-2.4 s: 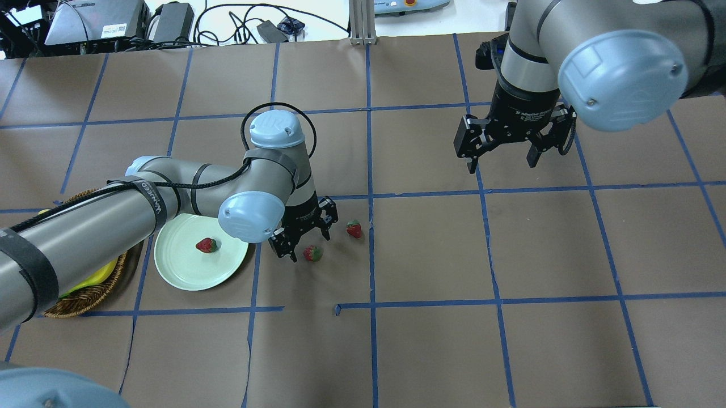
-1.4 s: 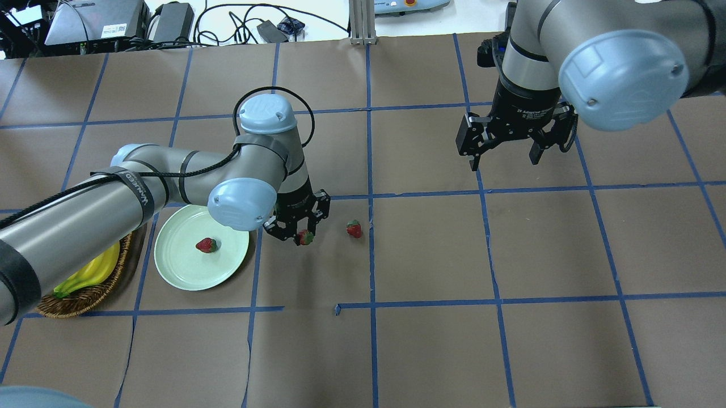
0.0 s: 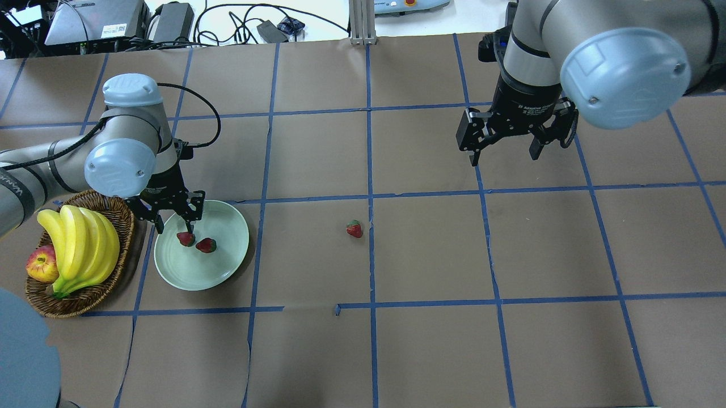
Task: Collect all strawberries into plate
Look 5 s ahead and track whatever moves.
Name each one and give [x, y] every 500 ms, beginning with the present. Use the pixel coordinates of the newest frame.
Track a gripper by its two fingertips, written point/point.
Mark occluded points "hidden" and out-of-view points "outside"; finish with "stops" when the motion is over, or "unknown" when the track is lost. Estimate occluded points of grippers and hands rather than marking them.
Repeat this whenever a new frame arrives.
red strawberry: [354, 229] [354, 229] [354, 229] [354, 229] [354, 229] [354, 229] [354, 229] [354, 229] [356, 229] [312, 222] [266, 214]
robot's left gripper: [167, 231]/[188, 231] [165, 221]/[209, 222] [214, 207]/[257, 207] [268, 210]/[311, 209] [314, 208]/[355, 200] [330, 213]/[369, 203] [337, 221]/[373, 210] [341, 225]/[369, 216] [349, 223]/[360, 220] [327, 208]/[339, 206] [263, 196]/[275, 195]

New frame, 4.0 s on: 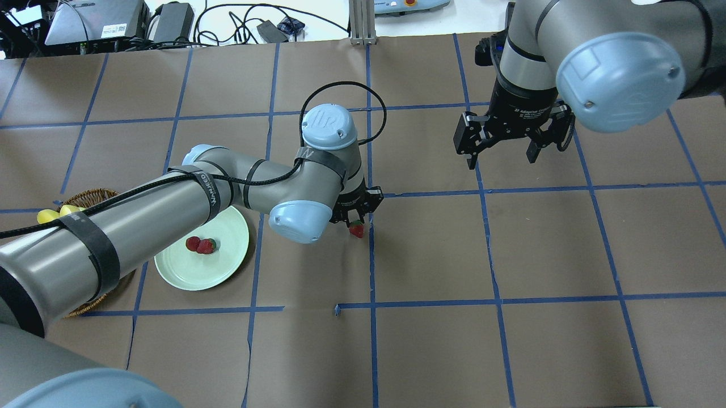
red strawberry: [356, 229] [310, 221] [264, 213] [222, 212] [201, 220] [197, 214] [211, 214] stops
robot's left gripper: [349, 223]/[360, 219] [324, 207]/[336, 205] [260, 196]/[272, 195] [220, 205]/[231, 206] [199, 217]/[217, 220] [174, 181]/[217, 187] [156, 134]/[208, 135] [136, 128]/[195, 126] [189, 156]/[246, 150] [179, 156]/[239, 157] [174, 158]/[234, 160]
robot's right gripper: [473, 164]/[528, 159] [474, 164]/[529, 158] [474, 163]/[529, 157] [473, 161]/[528, 155] [473, 161]/[528, 156] [483, 159]/[539, 151] [493, 160]/[553, 151] [499, 146]/[565, 135] [496, 147]/[562, 136] [482, 141]/[545, 133] [477, 141]/[538, 133]

